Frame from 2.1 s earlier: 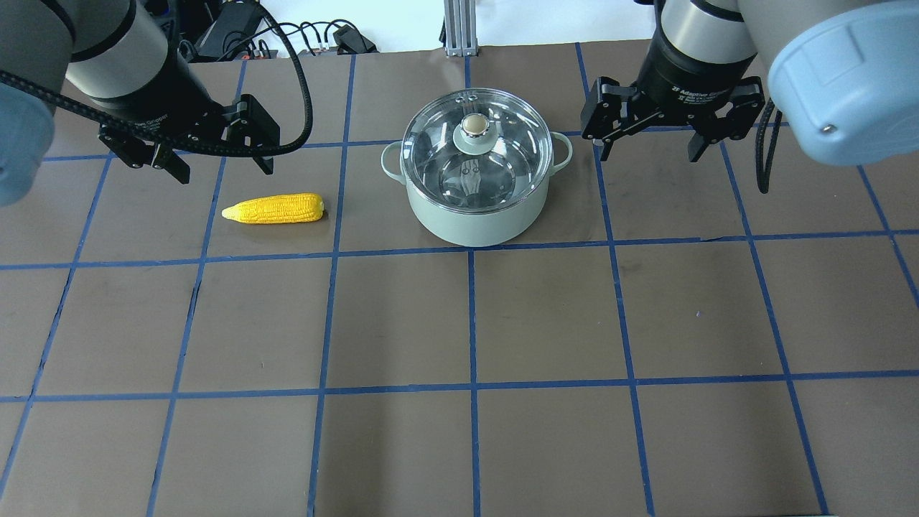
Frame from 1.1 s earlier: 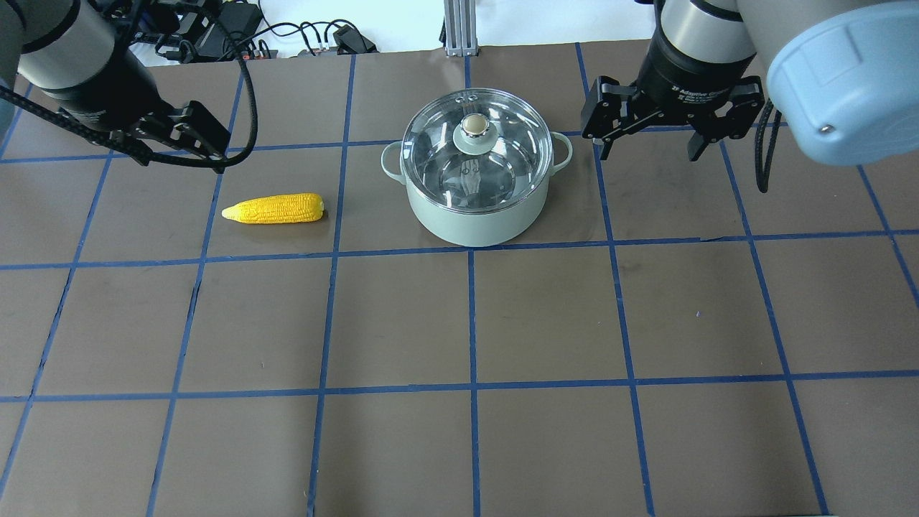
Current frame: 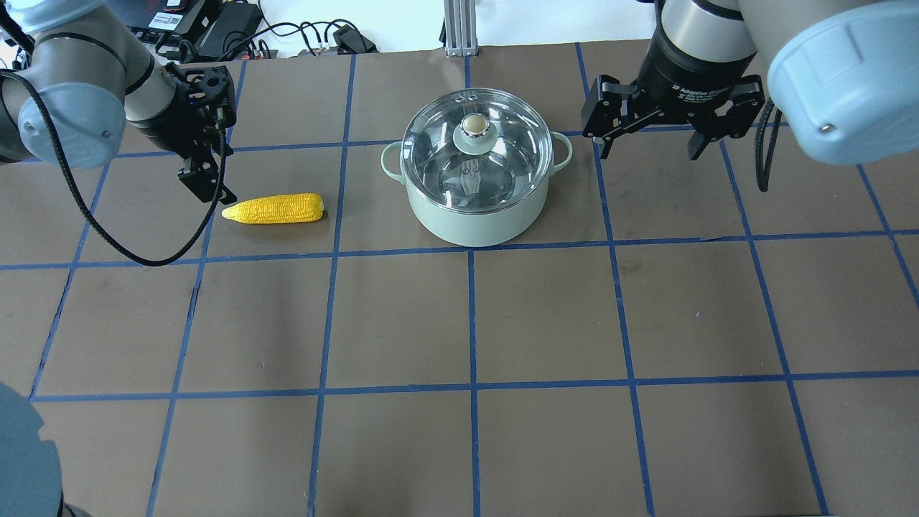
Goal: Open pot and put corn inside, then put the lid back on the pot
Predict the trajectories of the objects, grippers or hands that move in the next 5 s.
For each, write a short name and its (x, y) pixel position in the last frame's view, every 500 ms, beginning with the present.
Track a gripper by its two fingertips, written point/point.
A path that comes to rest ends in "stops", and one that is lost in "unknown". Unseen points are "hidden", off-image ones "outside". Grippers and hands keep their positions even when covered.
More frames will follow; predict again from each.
yellow corn cob: (274, 210) (274, 210) (274, 210) (274, 210) (273, 210) (270, 210) (271, 207) (295, 179) (318, 152) (348, 128) (410, 126)
glass pot lid with knob: (475, 148) (475, 148) (475, 148) (475, 148) (475, 148) (475, 148) (480, 148) (530, 152) (580, 156) (625, 161) (638, 170)
robot's left gripper: (223, 153)/(230, 196) (254, 166)/(249, 207) (272, 177)/(266, 216) (277, 185)/(270, 224) (277, 187)/(270, 225) (279, 194)/(274, 228) (267, 201)/(266, 218) (242, 177)/(243, 196) (263, 151)/(265, 166) (339, 122)/(345, 139) (416, 109)/(422, 127)
robot's right gripper: (602, 151)/(684, 153) (602, 152)/(683, 154) (590, 137)/(668, 139) (514, 95)/(578, 100) (461, 114)/(517, 120) (451, 122)/(505, 126) (462, 128)/(491, 130) (459, 115)/(489, 117) (493, 97)/(528, 98) (603, 127)/(642, 125) (620, 144)/(661, 142)

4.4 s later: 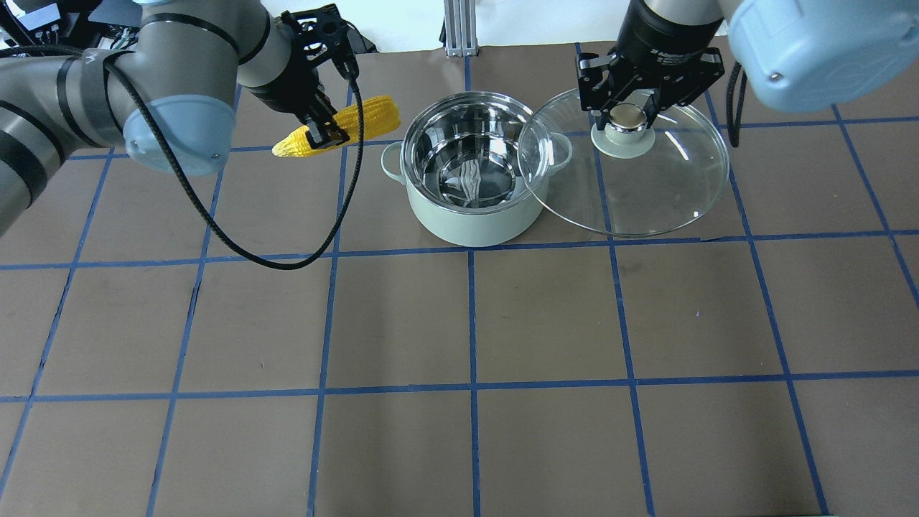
yellow corn cob: (339, 128) (402, 126) (463, 125) (473, 138) (475, 165) stops
glass pot lid with knob: (623, 159) (636, 169) (649, 178) (649, 178) (649, 178) (648, 175) (633, 148) (585, 126) (510, 134) (480, 140) (476, 146)
robot's left gripper: (326, 125)/(332, 142) (408, 107)/(414, 125) (454, 116)/(459, 134) (469, 133)/(473, 149) (463, 130)/(477, 159) (449, 109)/(478, 153) (405, 111)/(449, 142) (312, 121)/(369, 127) (234, 151)/(298, 148) (209, 161)/(277, 156) (206, 166)/(275, 157)
robot's right gripper: (593, 121)/(632, 120) (619, 143)/(660, 141) (623, 144)/(663, 141) (623, 143)/(663, 141) (623, 143)/(663, 140) (623, 142)/(663, 138) (619, 122)/(659, 119) (538, 94)/(572, 94) (478, 105)/(509, 107) (463, 116)/(493, 119) (461, 122)/(490, 125)

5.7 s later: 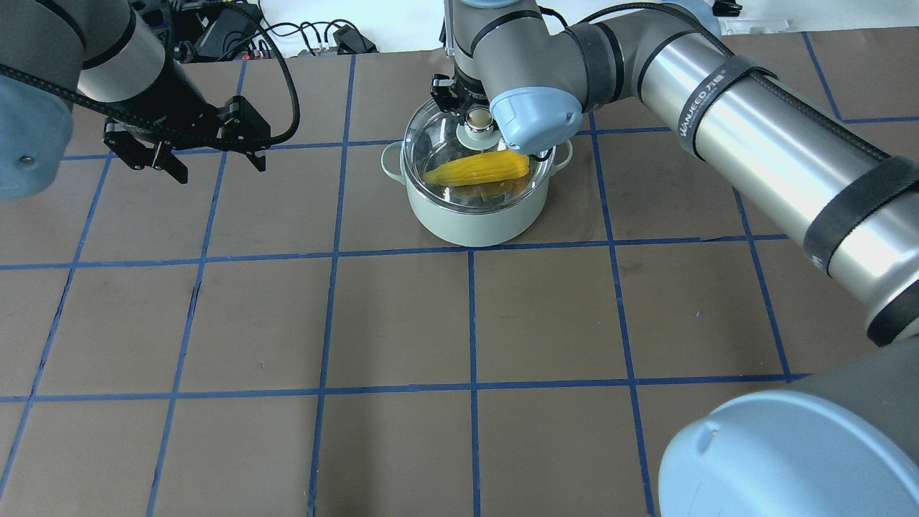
robot's right gripper: (464, 122)/(494, 126) (464, 123)/(493, 126) (463, 125)/(492, 129) (462, 126)/(491, 130) (463, 128)/(492, 132) (453, 111)/(510, 118) (513, 108)/(580, 114) (564, 139)/(643, 143) (568, 142)/(648, 146) stops

